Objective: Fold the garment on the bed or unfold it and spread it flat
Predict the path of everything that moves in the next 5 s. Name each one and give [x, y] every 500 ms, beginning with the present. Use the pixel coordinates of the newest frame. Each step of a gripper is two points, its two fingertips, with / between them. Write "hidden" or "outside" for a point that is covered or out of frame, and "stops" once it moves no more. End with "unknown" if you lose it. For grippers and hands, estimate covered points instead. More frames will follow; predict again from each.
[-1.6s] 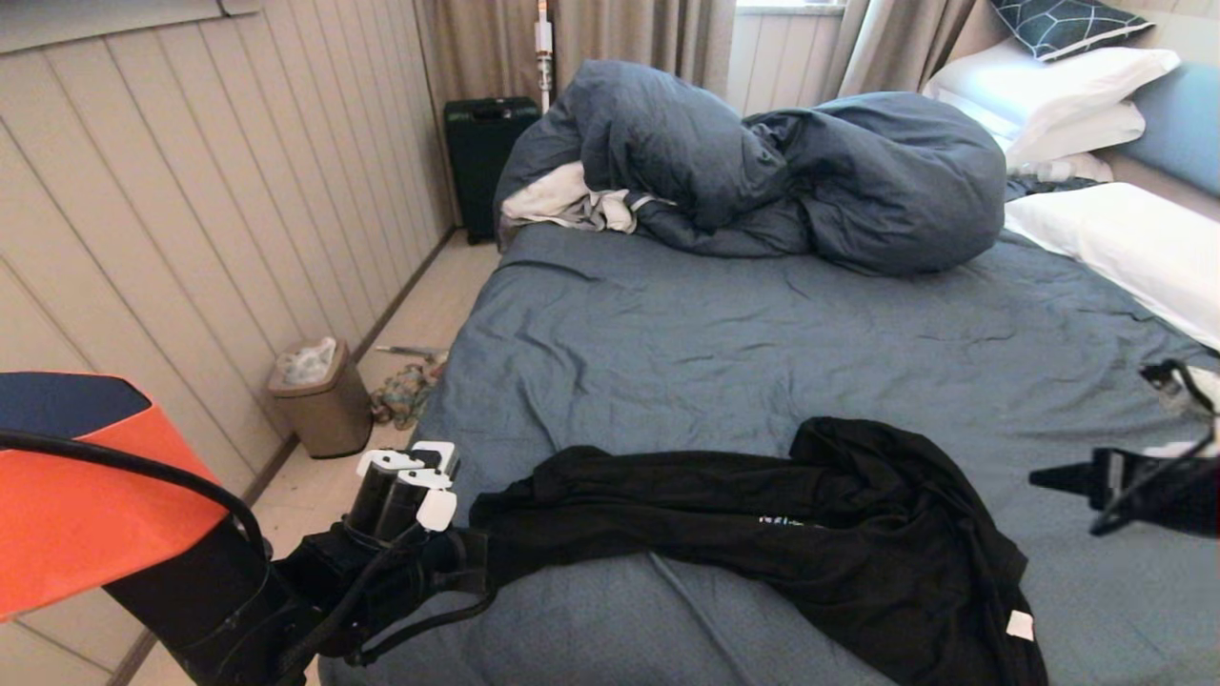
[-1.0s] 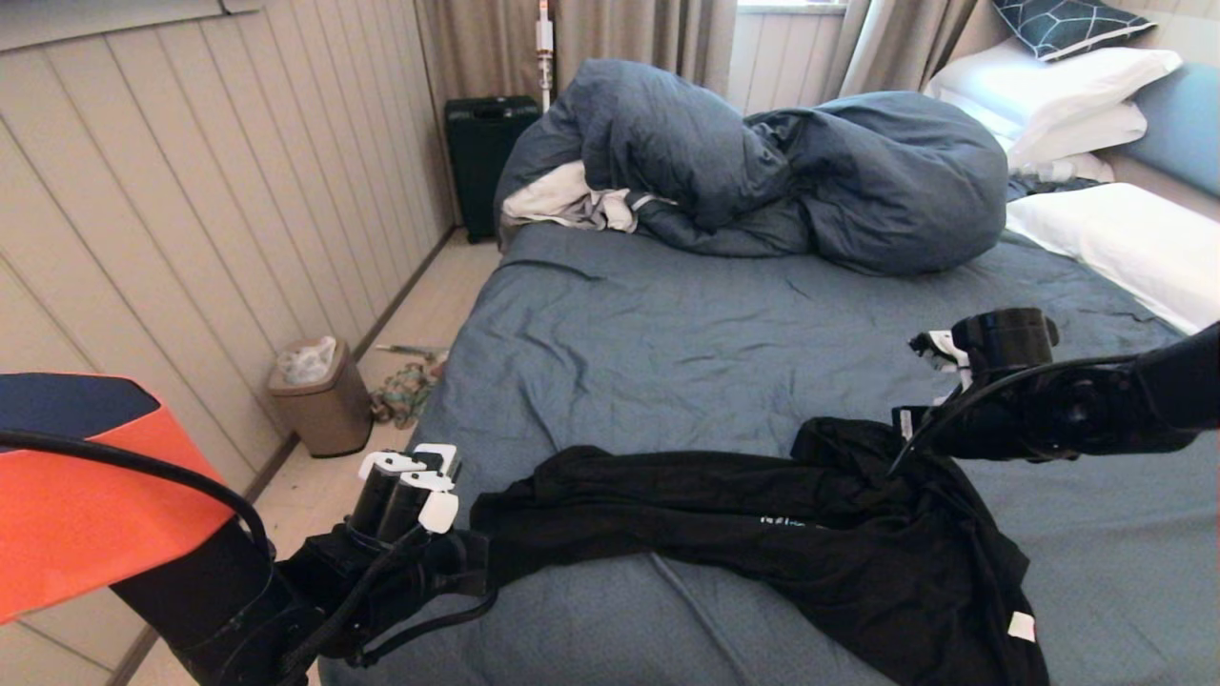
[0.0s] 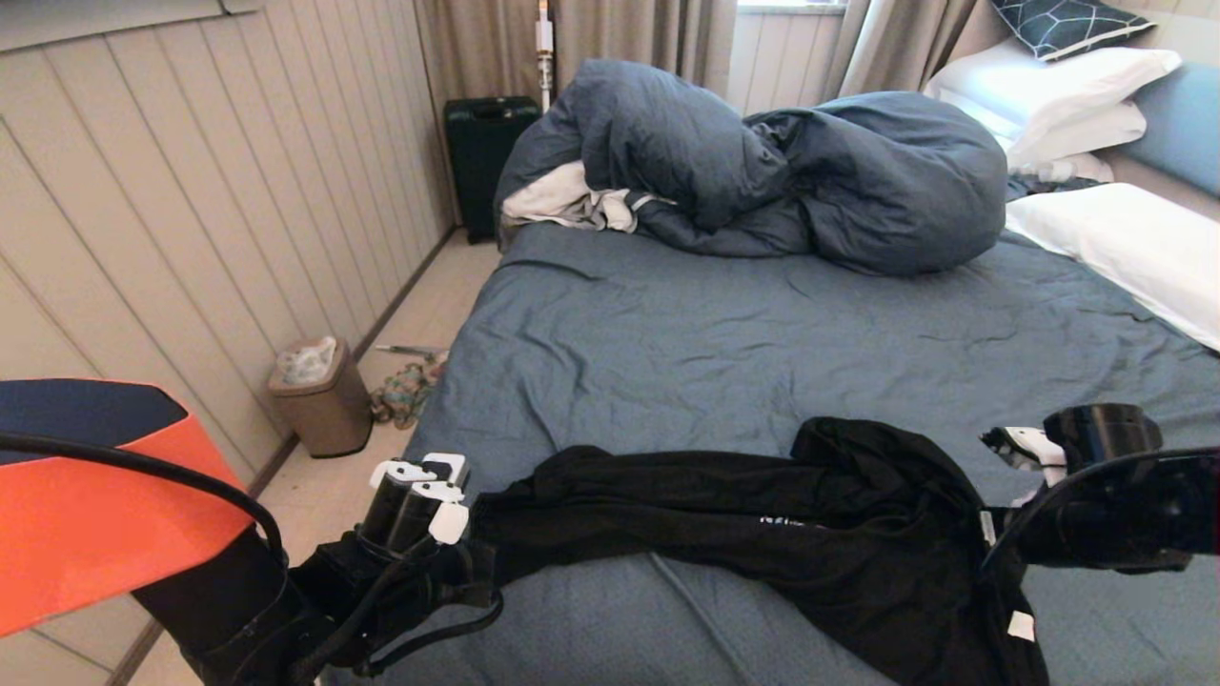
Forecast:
black printed T-shirt: [820, 534] [820, 534] [820, 534] [820, 534] [820, 534] [820, 534] [819, 536] [818, 538] [812, 544] [804, 552] [801, 556]
robot's right gripper: [958, 538]/[1009, 541] [938, 550]/[1011, 554] [930, 549]/[1013, 553] [919, 551]/[1003, 553] [905, 554]/[988, 555] [918, 558]/[954, 558] [940, 546]/[942, 546] [965, 596]/[968, 595] outside outside outside

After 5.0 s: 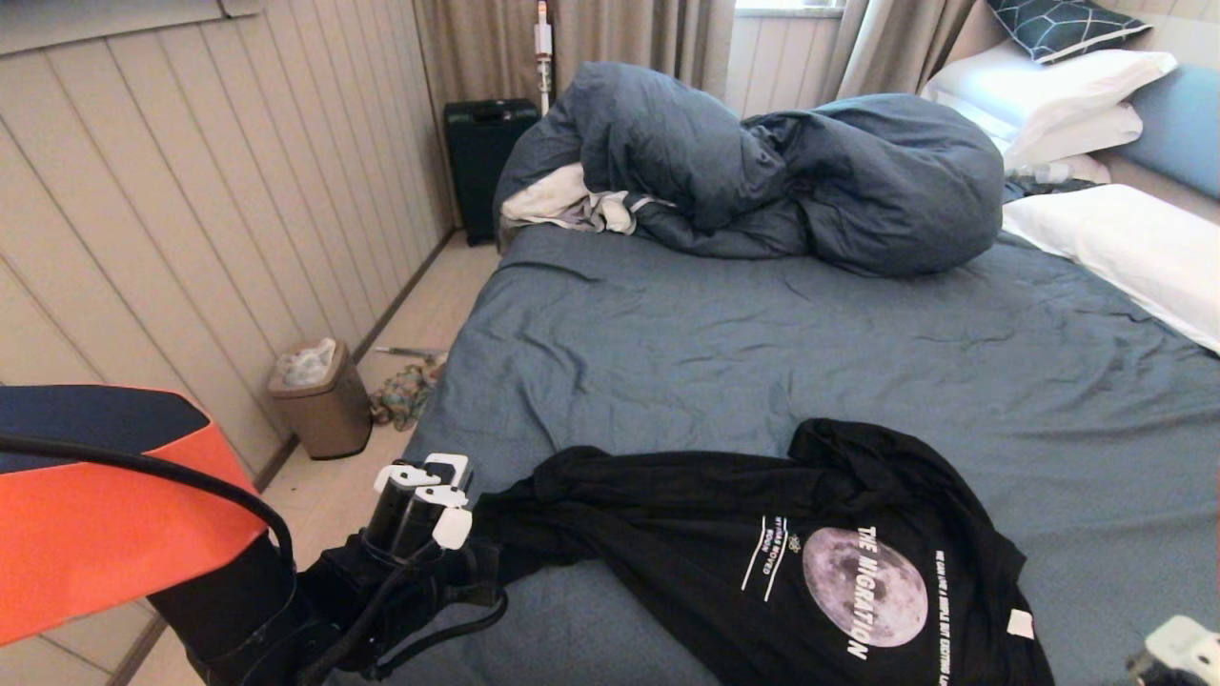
robot's left gripper: [491, 542]/[493, 542] [491, 540]/[493, 540] [491, 540]/[493, 540] [492, 541]/[493, 542] [492, 542]/[493, 542] [493, 542]/[494, 542] [494, 543]/[495, 544] [497, 535]/[499, 535] [496, 521]/[498, 521] stops
robot's right gripper: outside [969, 525]/[971, 525] [898, 394]/[904, 394] [829, 418]/[874, 416] [811, 429]/[871, 425] [831, 434]/[842, 433] [838, 418]/[841, 418] [883, 329]/[886, 329] [934, 325]/[936, 325] [947, 352]/[949, 352] [932, 354]/[969, 355]

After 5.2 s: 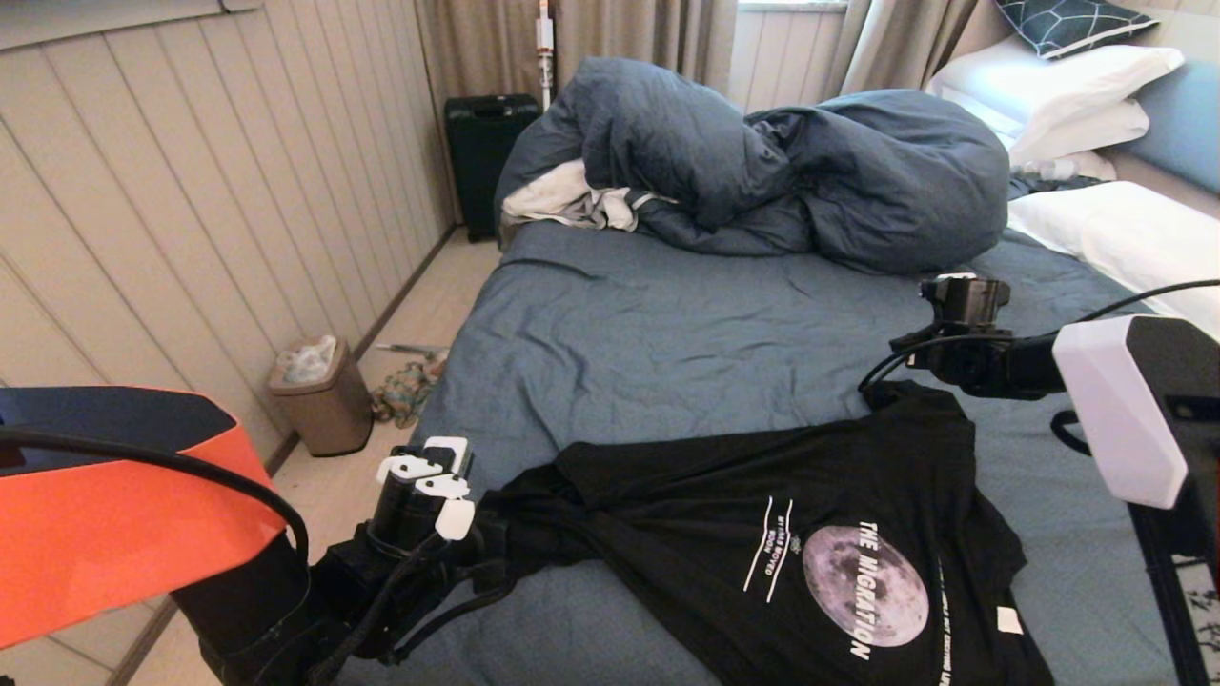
black printed T-shirt: [808, 541] [808, 541] [808, 541] [808, 541] [808, 541] [808, 541] [808, 541] [803, 538] [789, 529] [773, 522] [754, 523]
robot's left gripper: [497, 516]/[498, 516] [493, 508]/[495, 508] [521, 450]/[523, 450] [581, 452]/[613, 454] [569, 478]/[629, 482] [556, 485]/[626, 490] [565, 470]/[639, 474] [582, 480]/[627, 483] [609, 449]/[611, 449] [550, 329]/[552, 329] [525, 321]/[527, 321]
robot's right gripper: [935, 343]/[986, 344] [943, 350]/[945, 351] [929, 439]/[931, 441] [945, 448]/[947, 449] stops

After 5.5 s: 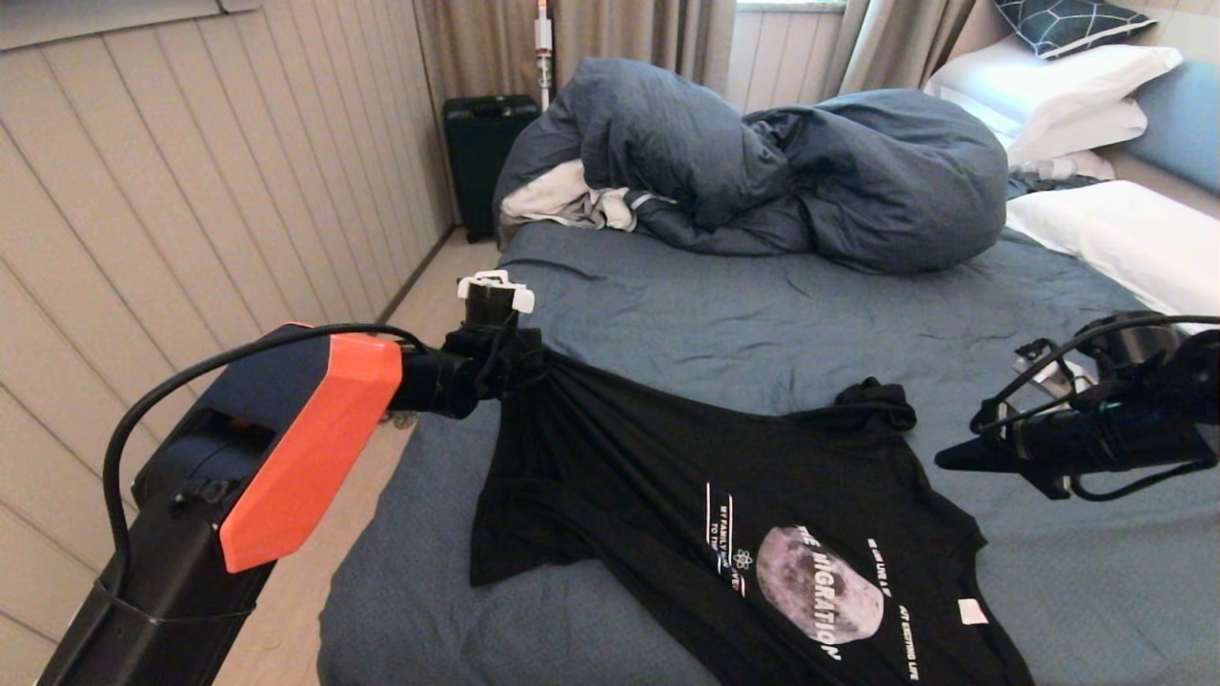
black printed T-shirt: [751, 526] [753, 532] [753, 534] [753, 534] [753, 534] [753, 534] [753, 534] [753, 534] [751, 535] [741, 541] [734, 546]
robot's left gripper: [515, 334]/[516, 334] [490, 330]/[528, 327] [464, 370]/[507, 365] [510, 443]/[512, 443] [504, 469]/[532, 467] [487, 476]/[544, 472] [480, 486]/[543, 482] [517, 486]/[518, 486] [514, 496]/[516, 496] [507, 622]/[509, 623] outside
robot's right gripper: [944, 460]/[946, 461] [943, 461]/[945, 463] [945, 462]/[947, 464] [938, 472]/[940, 473] [932, 472]/[934, 473] [930, 475]/[932, 476] stops

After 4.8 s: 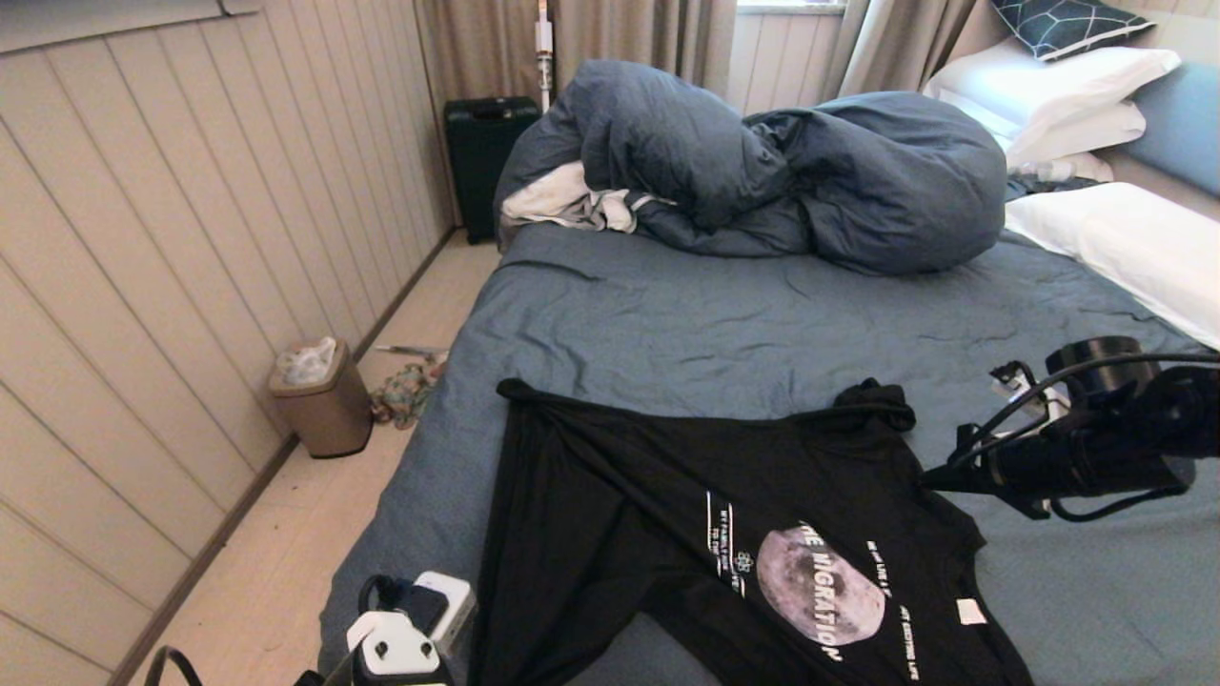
robot's left gripper: outside outside outside outside outside [484, 562]/[561, 576] [518, 522]/[558, 524] [525, 517]/[526, 517] [510, 537]/[516, 537] [482, 511]/[529, 507] [472, 493]/[532, 493]
robot's right gripper: [927, 480]/[929, 481] [922, 483]/[924, 484] [921, 484]/[923, 485] [918, 486]/[920, 488] [917, 488]/[919, 489] [919, 484]/[921, 485] [927, 479]/[929, 480] [976, 507]/[979, 507] [985, 533]/[988, 534] stops

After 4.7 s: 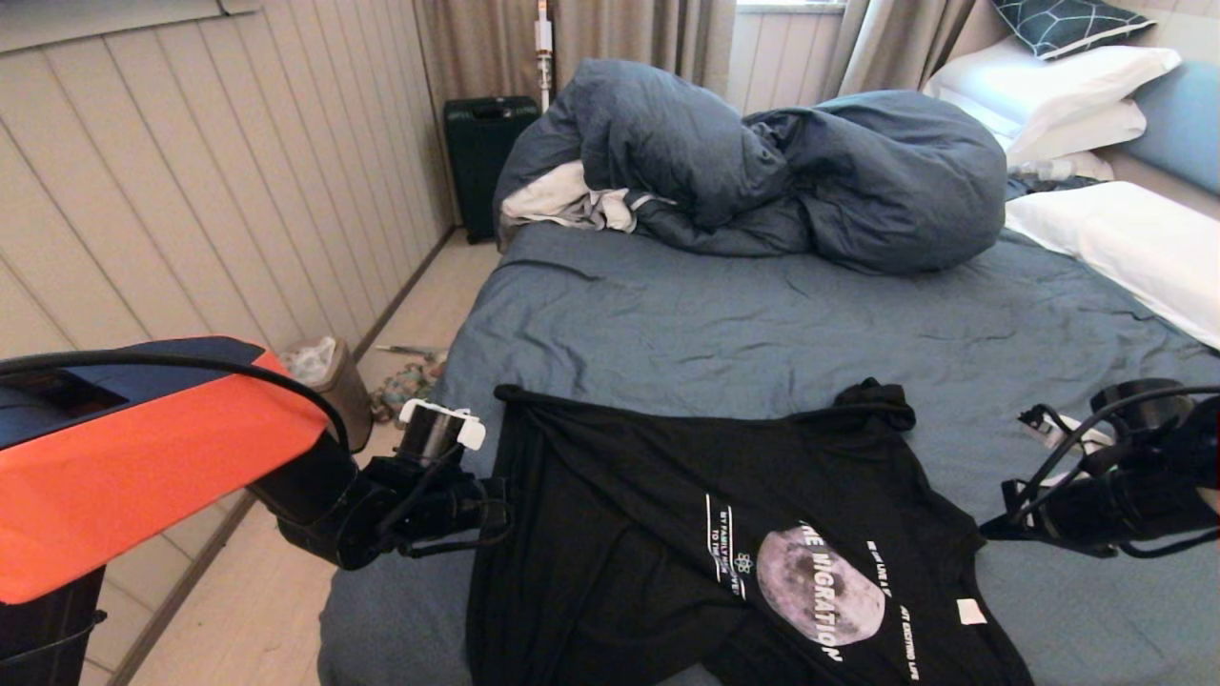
robot's left gripper: [478, 501]/[531, 496] [474, 491]/[535, 493] [487, 502]/[553, 506] [510, 501]/[547, 504] [527, 500]/[528, 500] [525, 499]/[526, 499] [525, 498]/[526, 498] [523, 499]/[525, 499] [523, 500]/[524, 500] [499, 480]/[501, 479] [472, 449]/[473, 449]
robot's right gripper: [986, 532]/[988, 532] [989, 525]/[992, 526] [989, 526]/[992, 527] [990, 533]/[992, 533] [991, 561]/[993, 561] [975, 581]/[1007, 581] [947, 603]/[1006, 599] [938, 606]/[996, 600] [957, 596]/[959, 596] [974, 524]/[977, 525] [975, 475]/[978, 476]

